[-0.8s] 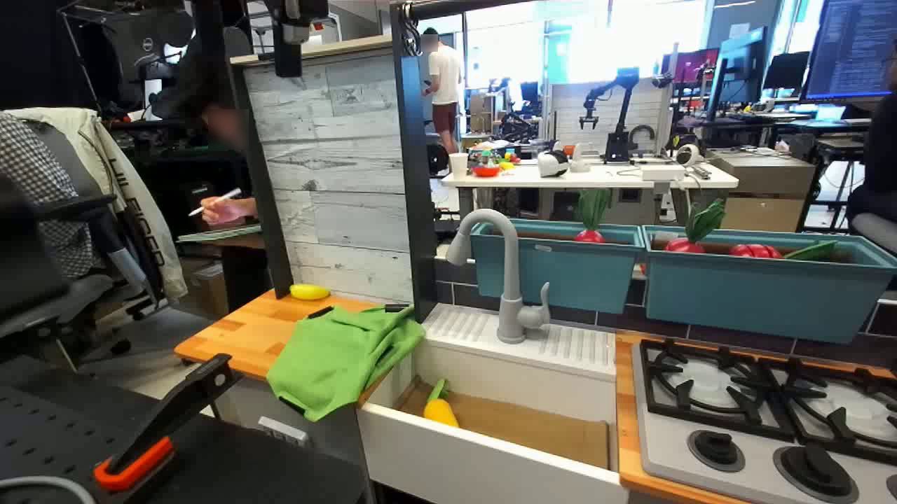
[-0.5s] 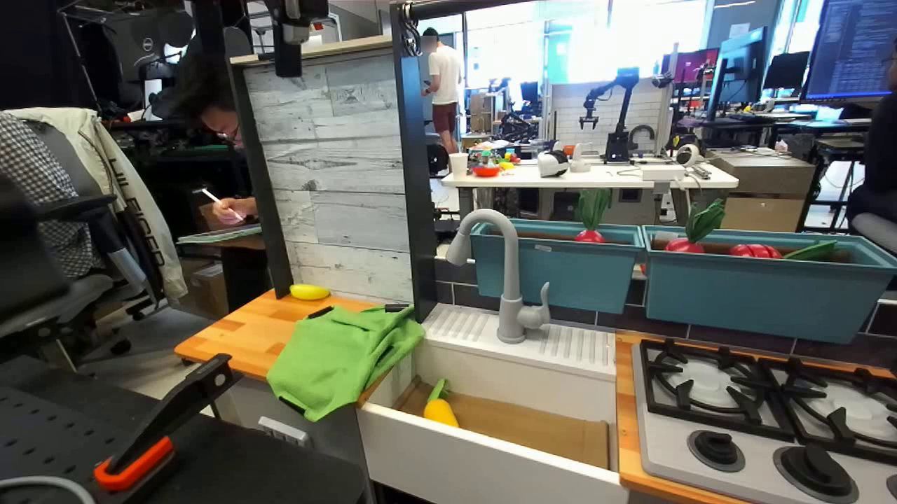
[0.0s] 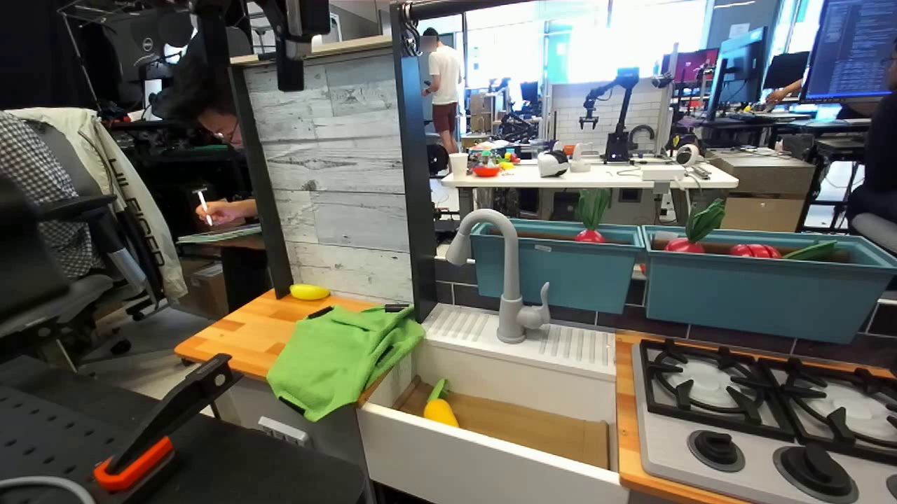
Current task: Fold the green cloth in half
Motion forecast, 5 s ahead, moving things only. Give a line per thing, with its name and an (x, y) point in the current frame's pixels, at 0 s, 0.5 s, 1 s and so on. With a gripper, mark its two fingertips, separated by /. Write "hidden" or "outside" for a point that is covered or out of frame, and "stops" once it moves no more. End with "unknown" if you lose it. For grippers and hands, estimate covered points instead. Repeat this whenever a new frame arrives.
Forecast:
green cloth: (341, 356) (341, 356) (341, 356) (341, 356) (341, 356) (341, 356) (339, 356) (335, 353) (331, 348) stops
gripper: (287, 90)/(221, 68) (307, 179)/(252, 158) (312, 251)/(264, 232) (317, 292)/(276, 274) (326, 312)/(289, 297) (330, 316)/(294, 303) (322, 317)/(299, 308) (318, 314)/(314, 312) (312, 312)/(308, 311) (300, 293)/(297, 292) (308, 289)/(304, 288)

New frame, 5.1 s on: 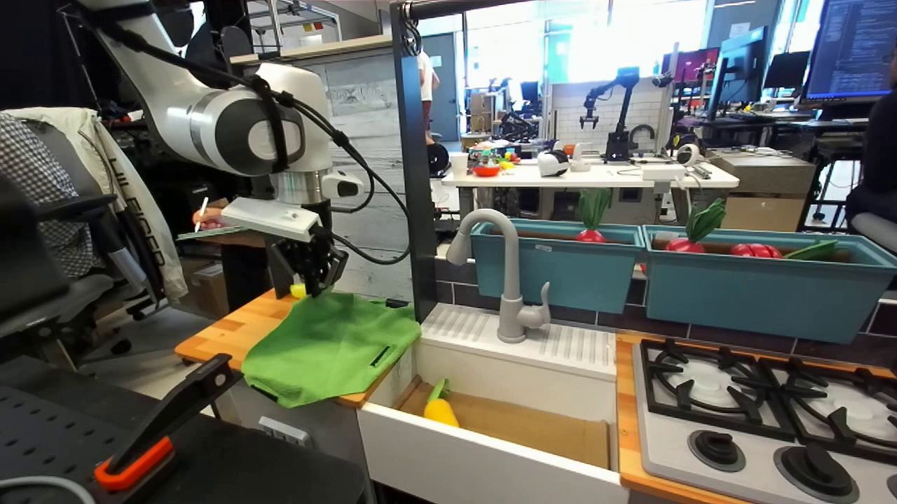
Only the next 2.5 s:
green cloth: (327, 346) (336, 359) stops
gripper: (317, 295)/(313, 294) (359, 325)/(355, 323) (366, 372)/(362, 369) (377, 385)/(352, 371) (397, 362)/(354, 340) (386, 291)/(341, 273)

